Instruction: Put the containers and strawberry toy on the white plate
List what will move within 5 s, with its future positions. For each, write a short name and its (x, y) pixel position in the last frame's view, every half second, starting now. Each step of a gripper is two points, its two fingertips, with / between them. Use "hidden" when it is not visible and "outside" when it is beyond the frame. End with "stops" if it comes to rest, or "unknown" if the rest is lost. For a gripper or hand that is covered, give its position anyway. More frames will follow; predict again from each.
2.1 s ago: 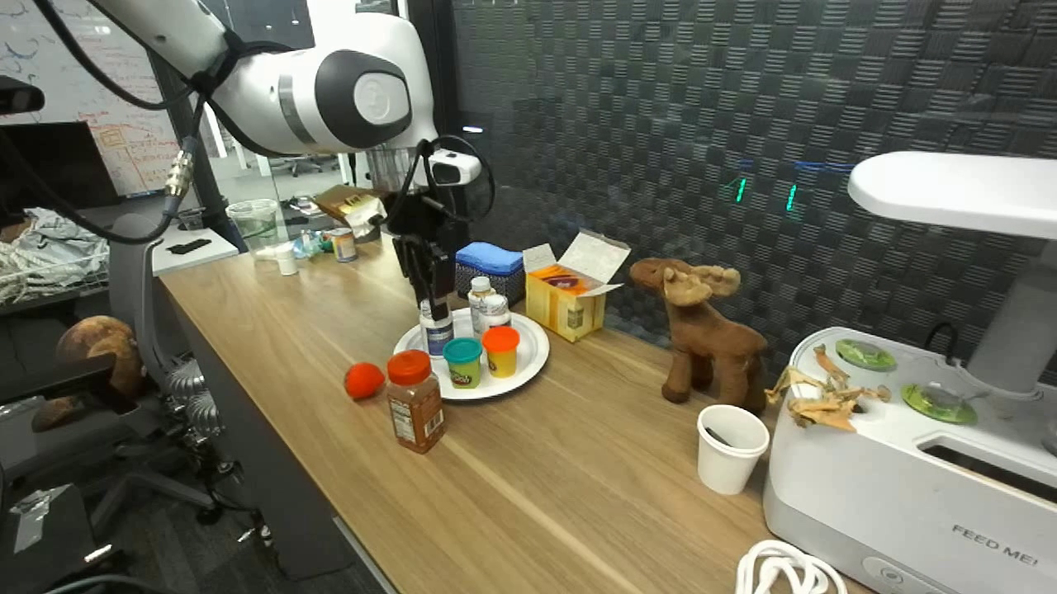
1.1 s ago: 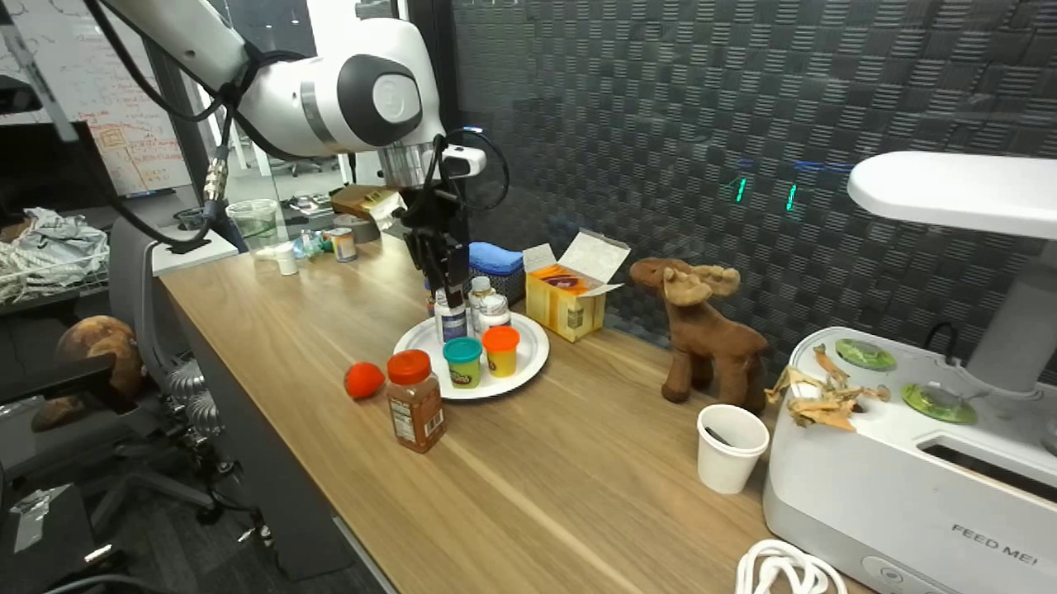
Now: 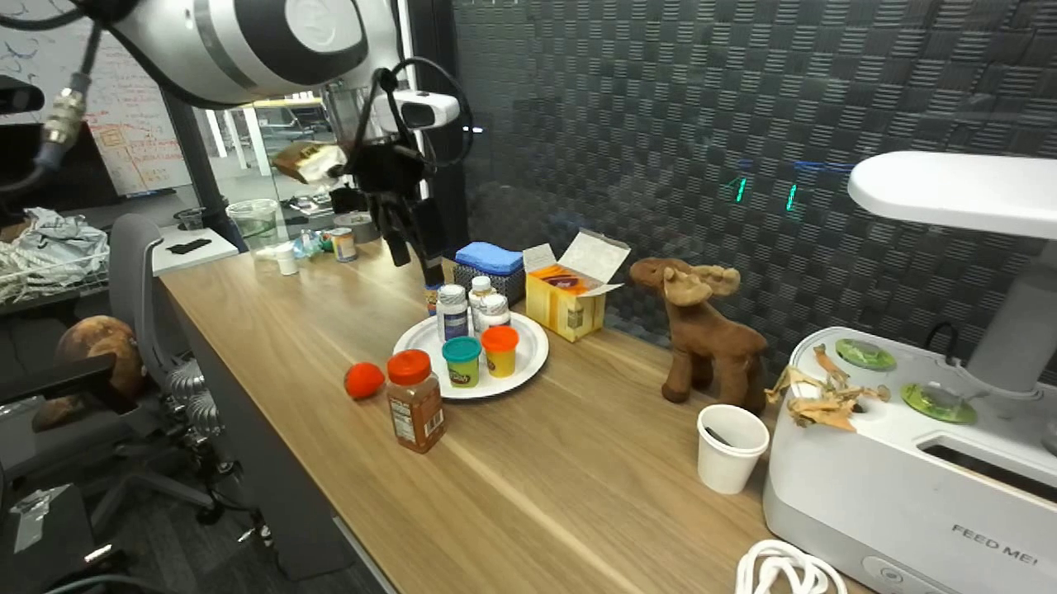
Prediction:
spice jar with red lid: (416, 401) (416, 401) (416, 401) (416, 401) (417, 401) (417, 402) (418, 403) (416, 404) (420, 407) (423, 409) (420, 349)
gripper: (437, 282)/(405, 265) (400, 334)/(370, 302) (412, 382)/(371, 340) (410, 397)/(369, 358) (399, 379)/(382, 366) (388, 389)/(370, 376) (400, 386)/(358, 358) (428, 383)/(384, 353) (439, 393)/(408, 369) (434, 387)/(414, 369) (430, 305)/(410, 294)

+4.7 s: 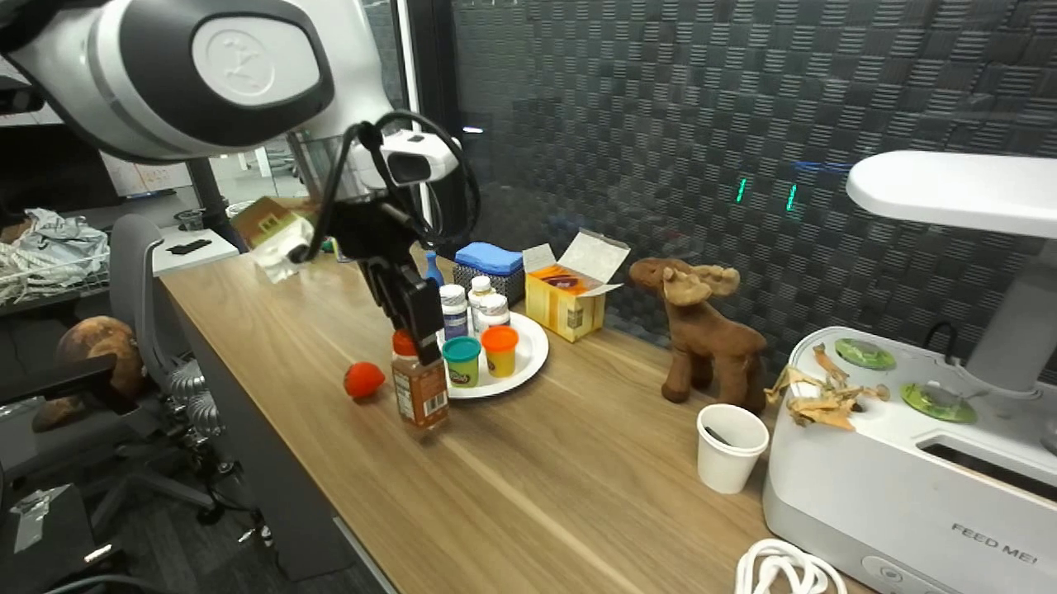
spice jar with red lid: (420, 380) (420, 323) (427, 308) (434, 320) (447, 325) (459, 322) (474, 320) stops
gripper: (430, 358)/(411, 342) (430, 286)/(410, 275) (439, 293)/(418, 281) (448, 305)/(427, 292) (463, 316)/(441, 305) (474, 306)/(451, 296) (488, 308)/(466, 298) (491, 308)/(464, 296) (475, 281)/(433, 264) (402, 253)/(366, 236) (364, 293)/(340, 269)

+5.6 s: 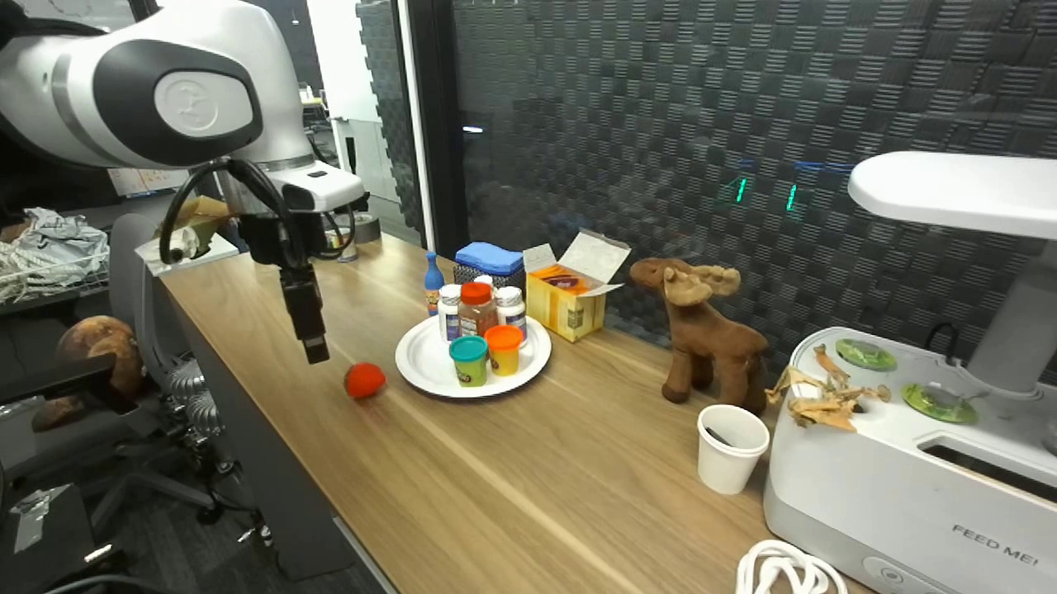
red strawberry toy: (363, 381) (363, 381) (363, 381) (363, 381) (363, 379) (366, 366) (381, 345) (409, 346) (425, 345) (432, 340) (434, 338)
gripper: (320, 357)/(312, 324) (359, 383)/(351, 342) (358, 397)/(346, 349) (355, 399)/(339, 351) (360, 401)/(348, 368) (355, 387)/(345, 362) (373, 365)/(361, 343) (407, 369)/(392, 348) (423, 361)/(408, 341) (427, 360)/(399, 324) (394, 325)/(361, 294)

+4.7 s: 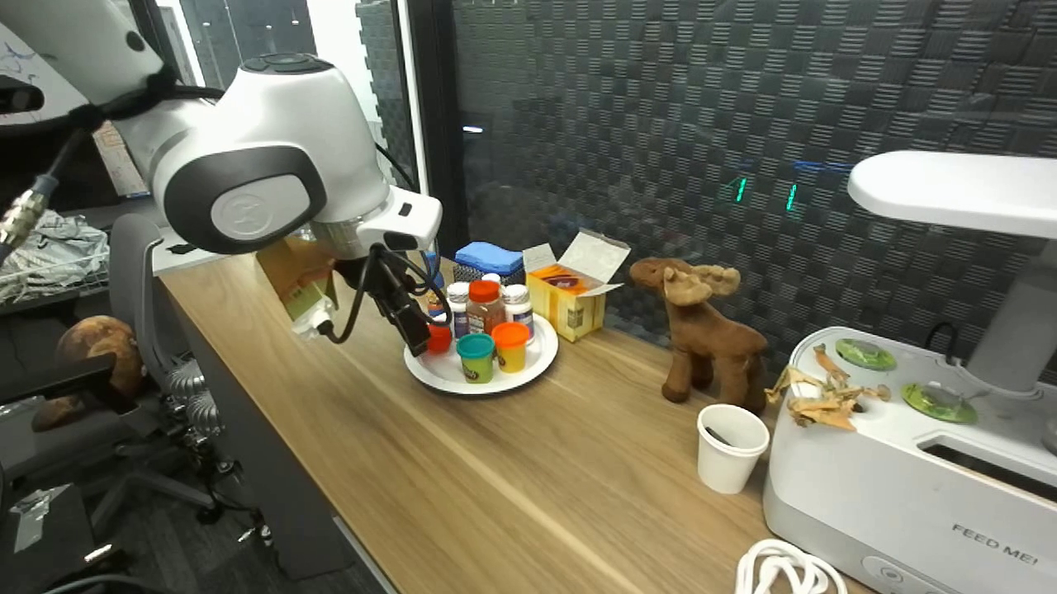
blue toy bottle: (434, 285) (434, 285) (434, 285) (434, 285) (434, 285) (434, 285) (436, 280) (438, 274) (439, 267) (412, 260) (413, 281)
gripper: (418, 350)/(388, 315) (385, 306)/(349, 280) (396, 269)/(353, 255) (423, 267)/(379, 256) (442, 259)/(398, 251) (449, 263)/(406, 254) (438, 266)/(418, 262) (430, 263)/(421, 262) (434, 244)/(425, 243) (403, 236)/(395, 235) (392, 233)/(385, 232)

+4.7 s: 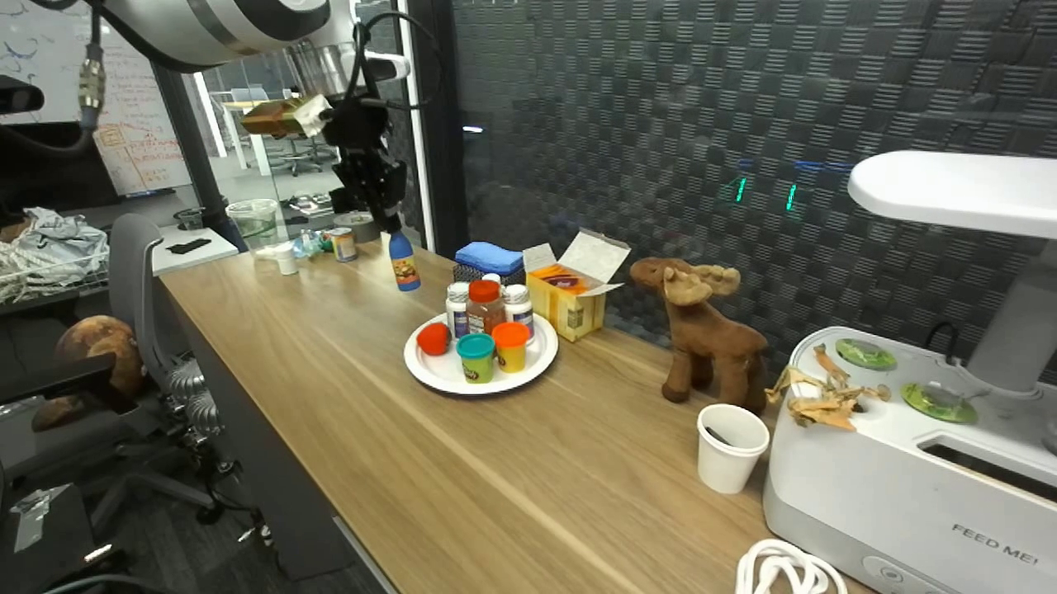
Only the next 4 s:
blue toy bottle: (403, 257) (418, 293) (434, 329) (438, 333) (440, 333) (443, 333) (449, 334) stops
gripper: (396, 230)/(388, 229) (393, 249)/(385, 247) (426, 304)/(418, 299) (439, 304)/(430, 297) (436, 314)/(428, 308) (438, 308)/(430, 302) (445, 312)/(436, 307) (452, 306)/(425, 295) (456, 254)/(413, 241)

